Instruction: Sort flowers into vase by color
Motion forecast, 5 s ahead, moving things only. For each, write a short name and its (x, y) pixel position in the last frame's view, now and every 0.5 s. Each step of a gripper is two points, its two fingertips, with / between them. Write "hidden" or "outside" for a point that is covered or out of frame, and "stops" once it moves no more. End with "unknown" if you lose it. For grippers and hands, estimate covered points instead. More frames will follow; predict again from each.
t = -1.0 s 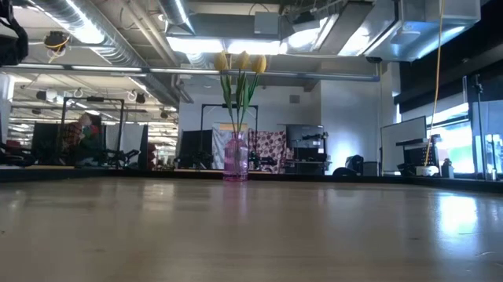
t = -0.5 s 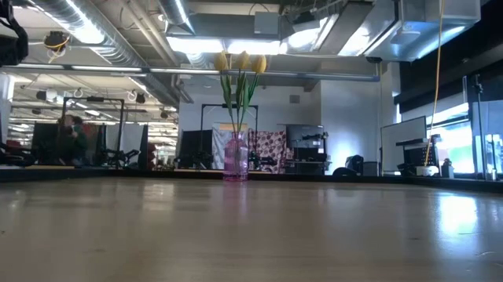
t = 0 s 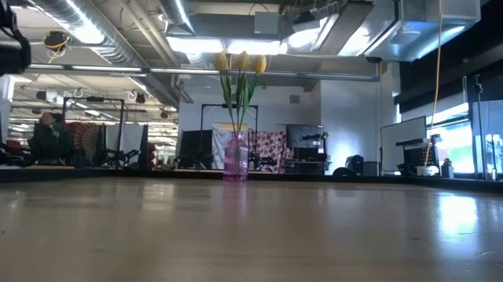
robot's left gripper: outside (12, 61)/(12, 61) (116, 43)/(116, 43) (146, 32)/(146, 32) (111, 16)/(111, 16) (103, 11)/(103, 11) (123, 35)/(123, 34) (123, 34)/(123, 34) (118, 47)/(118, 47) (119, 57)/(119, 57) (119, 57)/(119, 57)
robot's right gripper: outside outside outside (282, 15)/(282, 23) (362, 50)/(359, 58) (395, 38)/(388, 47) (384, 67)/(383, 67) (393, 74)/(393, 74) stops

